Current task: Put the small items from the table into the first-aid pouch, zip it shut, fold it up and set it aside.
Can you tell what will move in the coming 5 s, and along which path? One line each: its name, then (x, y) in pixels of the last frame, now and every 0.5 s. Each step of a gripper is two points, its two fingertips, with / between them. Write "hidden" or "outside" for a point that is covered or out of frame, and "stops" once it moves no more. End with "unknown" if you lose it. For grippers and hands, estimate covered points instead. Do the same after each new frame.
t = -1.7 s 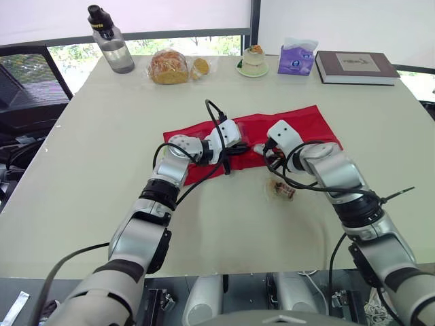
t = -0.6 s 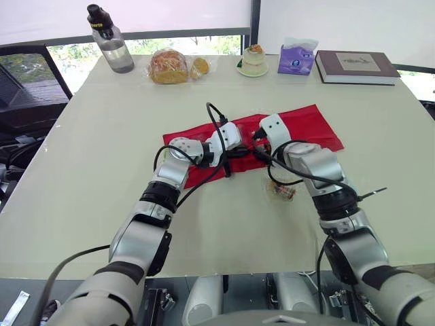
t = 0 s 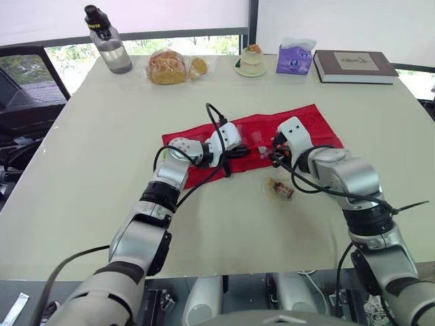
red first-aid pouch: (250, 145) (247, 145) (244, 146) (240, 147) (240, 147) (244, 147) (248, 147) (265, 156) stops
white bandage roll: (256, 138) (252, 137) (248, 136) (243, 136) (242, 136) (245, 137) (249, 139) (266, 146) stops
light blue packet: hidden hidden hidden hidden (333, 184) (336, 183) (338, 183) (342, 185) stops
green plush ring zipper pull: (173, 151) hidden hidden hidden hidden hidden (171, 147) (188, 155) stops
left gripper: (251, 149)/(251, 151) (246, 150)/(246, 153) (241, 151)/(241, 154) (236, 152)/(236, 155) (234, 154)/(234, 156) (237, 156)/(237, 158) (241, 158)/(241, 160) (260, 166)/(260, 168) stops
right gripper: (273, 146)/(268, 155) (300, 149)/(293, 164) (328, 153)/(318, 172) (355, 156)/(343, 181) (359, 162)/(346, 190) (330, 171)/(317, 198) (301, 179)/(289, 207) (296, 199)/(294, 202) (304, 185)/(292, 209) (293, 187)/(286, 200) (293, 186)/(289, 195)

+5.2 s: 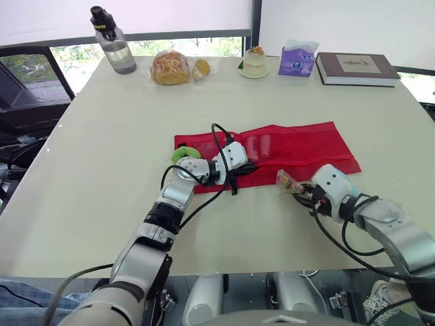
red first-aid pouch: (264, 157) (258, 162) (260, 163) (261, 164) (260, 164) (254, 164) (243, 158) (234, 152) (230, 149) stops
white bandage roll: (265, 147) (262, 148) (262, 148) (262, 149) (261, 149) (252, 150) (240, 146) (232, 141) hidden (235, 136) (235, 136)
small clear packet with red contents: (290, 183) (289, 168) (282, 164) (276, 157) (272, 149) (264, 148) (251, 146) (243, 142) hidden hidden (246, 137)
light blue packet: (341, 185) hidden hidden (339, 184) (339, 184) (337, 185) (333, 187) (331, 188) (333, 190) stops
green plush ring zipper pull: (186, 156) (182, 172) (183, 173) (184, 174) (183, 174) (182, 175) hidden (153, 139) (155, 138) stops
left gripper: (258, 166)/(258, 168) (262, 170)/(262, 173) (262, 170)/(262, 173) (262, 171)/(262, 173) (262, 172)/(262, 174) (250, 170)/(250, 173) (231, 161)/(231, 170) (219, 151)/(221, 173) (243, 139)/(247, 167) (273, 143)/(281, 163) (283, 150)/(284, 158)
right gripper: (296, 185)/(292, 193) (294, 169)/(290, 175) (288, 167)/(282, 176) (282, 164)/(276, 174) (284, 163)/(281, 167) (310, 170)/(304, 175) (356, 178)/(342, 190) (385, 180)/(364, 204) (387, 180)/(363, 208) (380, 185)/(353, 210) (380, 186)/(351, 211)

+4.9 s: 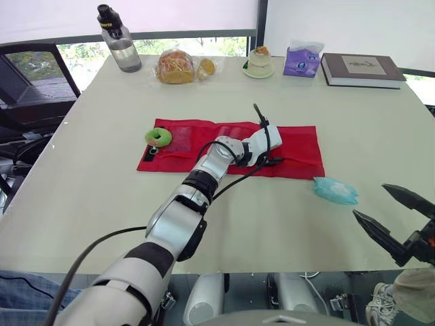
red first-aid pouch: (232, 149) (232, 147) (232, 147) (232, 147) (234, 147) (237, 148) (241, 150) (245, 153) (246, 153) (248, 153) (250, 154)
white bandage roll: (235, 136) (235, 134) (235, 134) (235, 134) (236, 135) (239, 136) (243, 137) (247, 140) stops
small clear packet with red contents: (246, 137) (246, 136) (246, 136) (246, 136) (248, 136) (251, 137) (255, 138) (259, 141) (260, 141) (259, 143) (258, 144)
light blue packet: (336, 191) (336, 191) (336, 191) (333, 186) (324, 175) (312, 160) (305, 146) (307, 150) (307, 148) (304, 145) (302, 142)
green plush ring zipper pull: (159, 137) (158, 139) (158, 139) (158, 139) (160, 139) (163, 141) (167, 144) (170, 146) (171, 146) hidden hidden
left gripper: (283, 150)/(284, 160) (283, 149)/(283, 152) (286, 149)/(286, 152) (286, 149)/(286, 152) (289, 150)/(289, 152) (294, 150)/(294, 153) (302, 152)/(302, 155) (305, 153)/(305, 156) (301, 152)/(301, 157) (276, 143)/(280, 160) (251, 135)/(258, 163)
right gripper: (382, 185)/(353, 210) (370, 189)/(343, 213) (351, 184)/(334, 206) (344, 188)/(335, 199) (332, 178)/(327, 185) (318, 160)/(313, 165) (305, 146)/(299, 153) (311, 155)/(300, 165) (312, 157)/(307, 161) (328, 161)/(314, 167) (344, 164)/(321, 173)

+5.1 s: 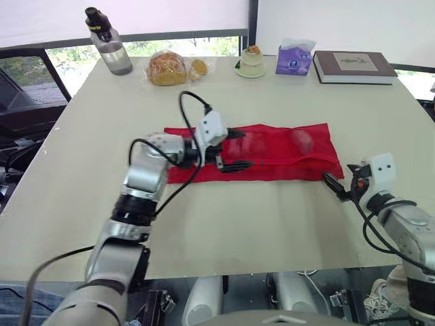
red first-aid pouch: (250, 154) (265, 156) (280, 159) (294, 161) (296, 161) (299, 162) (303, 163) (304, 163) (300, 162) (304, 163) (307, 164)
white bandage roll: (247, 143) (261, 146) (276, 148) (291, 151) (292, 151) (295, 151) (299, 152) (300, 152) (296, 152) (299, 152) (303, 153)
small clear packet with red contents: (258, 145) (273, 147) (289, 149) (304, 151) (305, 151) (308, 151) (312, 152) (313, 152) (309, 152) (312, 152) (316, 153)
light blue packet: (302, 141) (317, 143) (332, 144) (347, 145) (349, 146) (351, 146) (356, 148) (357, 148) (353, 147) (356, 148) (361, 149)
green plush ring zipper pull: hidden hidden hidden (215, 158) (217, 158) (219, 158) (225, 158) (225, 158) (222, 158) (225, 158) (229, 158)
left gripper: (246, 133)/(254, 164) (228, 141)/(236, 171) (210, 149)/(219, 178) (192, 156)/(202, 185) (200, 165)/(204, 181) (210, 172)/(209, 177) (224, 171)/(223, 175) (223, 174)/(221, 178) (215, 167)/(214, 171) (219, 153)/(218, 156) (234, 158)/(232, 161)
right gripper: (347, 165)/(323, 174) (362, 165)/(342, 172) (376, 164)/(361, 170) (390, 164)/(380, 168) (363, 159)/(346, 174) (337, 156)/(316, 181) (319, 159)/(301, 189) (313, 160)/(296, 193) (313, 160)/(295, 193) (311, 160)/(292, 192) (309, 159)/(289, 191)

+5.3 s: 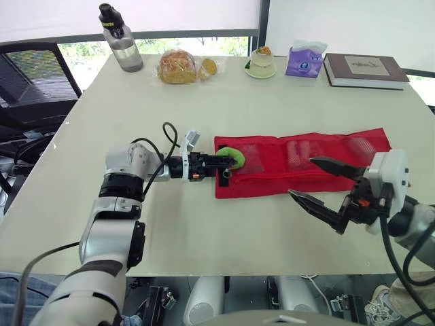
red first-aid pouch: (307, 164) (303, 163) (304, 162) (304, 161) (303, 161) (302, 160) (299, 160) (286, 159) (271, 160) (249, 161) (239, 162)
white bandage roll: (304, 153) (299, 152) hidden hidden hidden (295, 149) hidden (279, 149) (269, 150) (249, 151) (241, 150)
small clear packet with red contents: (317, 153) (312, 152) hidden hidden hidden (308, 148) hidden (292, 149) (281, 151) (261, 151) (253, 150)
light blue packet: (361, 149) (355, 147) (356, 146) (356, 146) (354, 145) (351, 144) (347, 142) (339, 142) (326, 145) (306, 145) (297, 143)
green plush ring zipper pull: (230, 158) (226, 159) (227, 157) (229, 154) (226, 154) (223, 155) (246, 159) (327, 156) (378, 155) (372, 167) (360, 175)
left gripper: (237, 160)/(235, 164) (233, 171)/(231, 175) (231, 174)/(229, 177) (228, 177)/(228, 179) (227, 178)/(227, 180) (226, 179)/(225, 182) (223, 180)/(222, 183) (209, 179)/(209, 181) (191, 180)/(190, 182) (170, 184)/(170, 186) (173, 177)/(174, 186)
right gripper: (309, 159)/(288, 190) (309, 159)/(287, 190) (288, 149)/(266, 174) (266, 139)/(245, 158) (251, 144)/(237, 157) (235, 149)/(230, 155) (255, 156)/(252, 159) (334, 157)/(331, 160) (382, 159)/(379, 163) (398, 167)/(378, 170) (387, 170)/(360, 171)

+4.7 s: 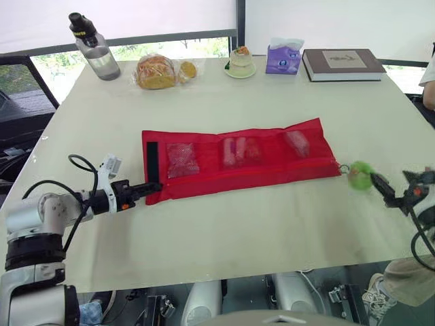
red first-aid pouch: (239, 162) (239, 162) (239, 162) (239, 162) (249, 165) (259, 167) (257, 170) (238, 172) (231, 172) (233, 171) (237, 172)
white bandage roll: (241, 150) (241, 150) (241, 150) (241, 150) (249, 155) (258, 161) (263, 164) hidden hidden hidden hidden
small clear packet with red contents: (253, 150) (253, 150) (253, 150) (253, 150) (262, 156) (271, 161) (276, 164) hidden hidden hidden hidden
light blue packet: (297, 143) (297, 143) (297, 143) (297, 143) (304, 146) (311, 148) (315, 149) hidden hidden hidden hidden
green plush ring zipper pull: (361, 175) (360, 174) (359, 173) (358, 172) (360, 164) (362, 156) (339, 156) (278, 168) (251, 178) (250, 181) (253, 181)
left gripper: (162, 185)/(162, 188) (181, 171)/(182, 185) (199, 157)/(202, 181) (217, 143)/(222, 178) (216, 138)/(221, 171) (215, 132)/(221, 165) (212, 128)/(219, 161) (208, 129)/(215, 160) (201, 136)/(210, 163) (178, 152)/(192, 169) (167, 167)/(180, 171)
right gripper: (403, 171)/(371, 174) (376, 168)/(353, 170) (348, 166)/(334, 166) (321, 163)/(315, 162) (329, 165)/(322, 163) (337, 166)/(329, 165) (326, 170)/(319, 172) (286, 177)/(282, 186) (269, 181)/(268, 209) (288, 167)/(281, 206) (303, 140)/(292, 178)

